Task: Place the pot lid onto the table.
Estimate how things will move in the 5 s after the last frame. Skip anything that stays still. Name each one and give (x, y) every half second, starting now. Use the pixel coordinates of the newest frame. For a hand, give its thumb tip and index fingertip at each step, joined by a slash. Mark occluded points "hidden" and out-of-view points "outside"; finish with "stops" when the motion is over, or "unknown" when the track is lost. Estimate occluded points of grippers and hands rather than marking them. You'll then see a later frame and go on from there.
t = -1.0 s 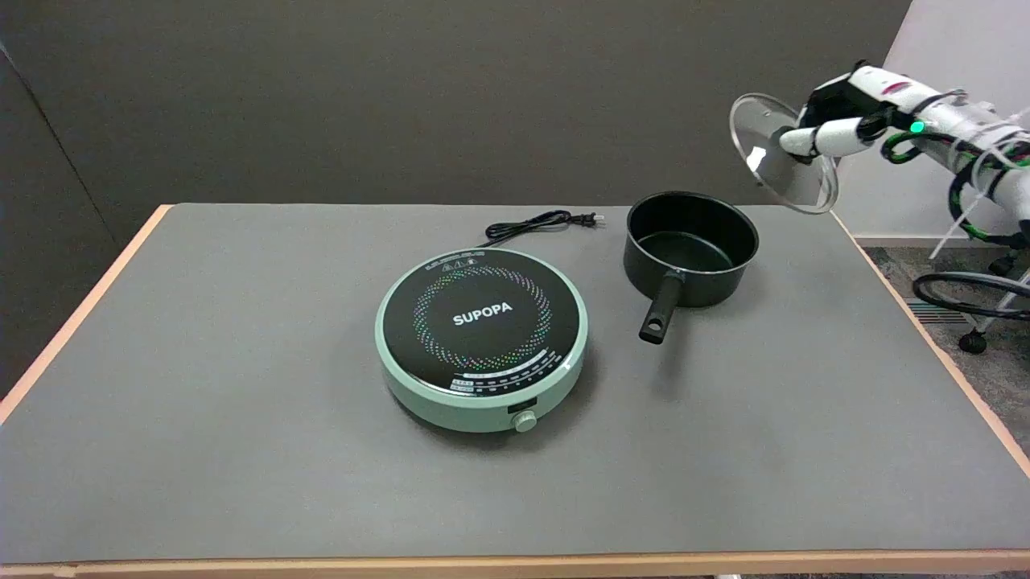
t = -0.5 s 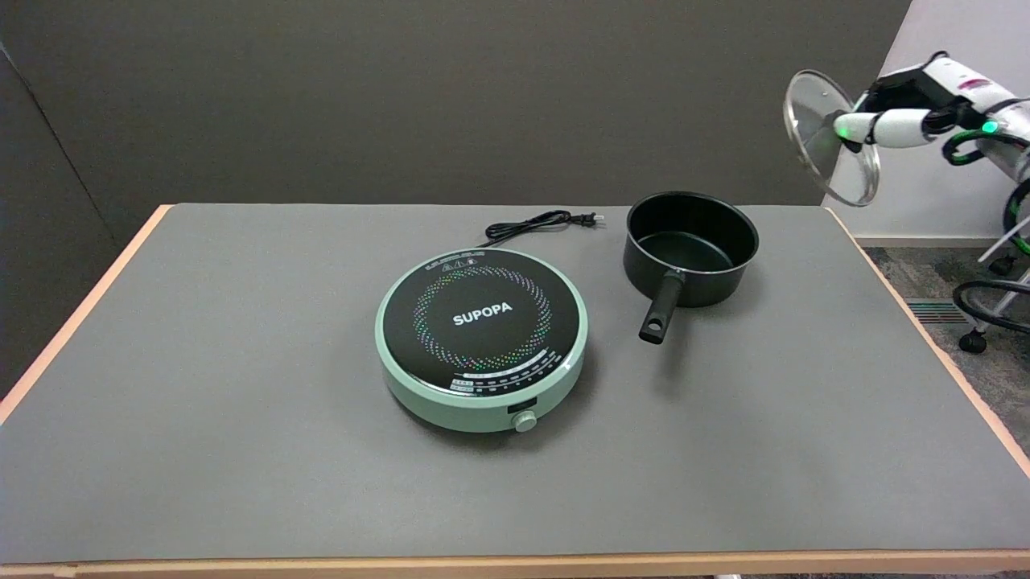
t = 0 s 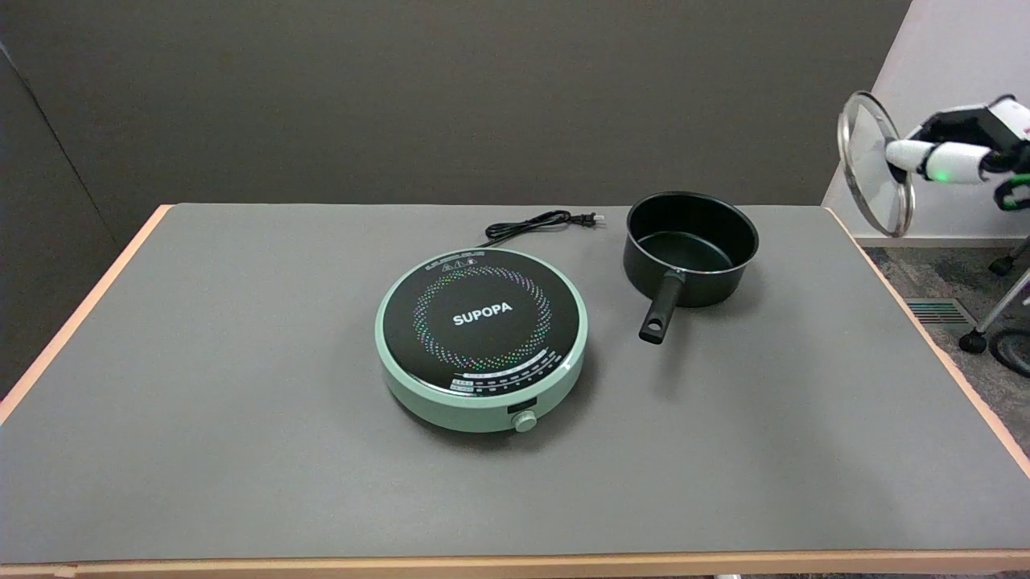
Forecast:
glass pot lid with black knob: (875, 164) (893, 181) (911, 198) (880, 240) (848, 281) (827, 301) (842, 322) (842, 342) (838, 355) (834, 356) (827, 353)
white and black robot hand: (890, 153)/(903, 143) (912, 174)/(922, 164) (933, 195)/(942, 185) (898, 235)/(906, 223) (863, 275)/(871, 261) (826, 294)/(839, 278) (830, 317)/(843, 299) (830, 343)/(841, 323) (825, 355)/(837, 334) (820, 355)/(831, 335) (815, 351)/(825, 330)

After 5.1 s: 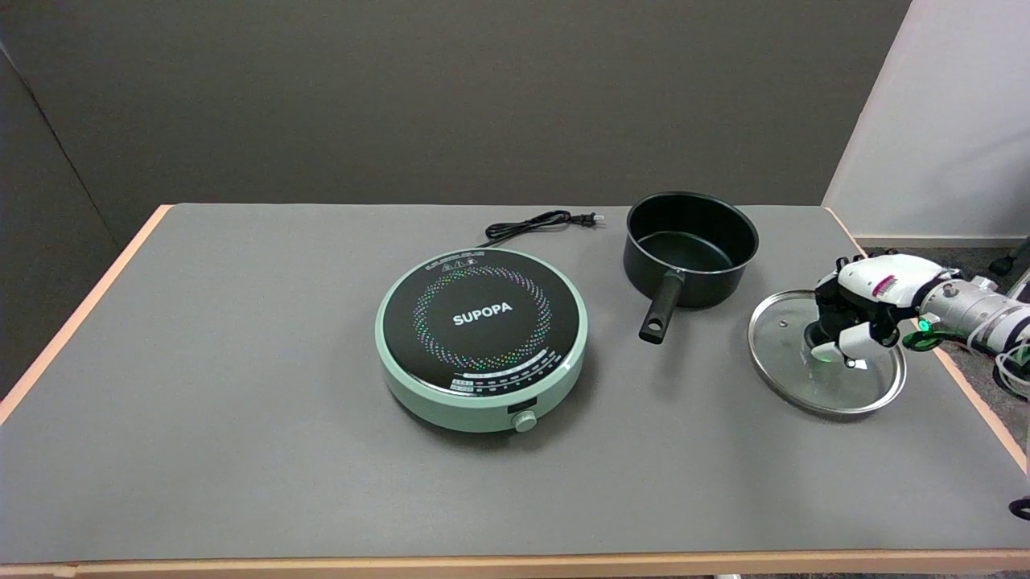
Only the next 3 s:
white and black robot hand: (814, 351)/(824, 330) (811, 347)/(821, 326) (809, 344)/(818, 323) (815, 341)/(805, 313) (812, 332)/(799, 290) (798, 312)/(800, 248) (784, 293)/(801, 206)

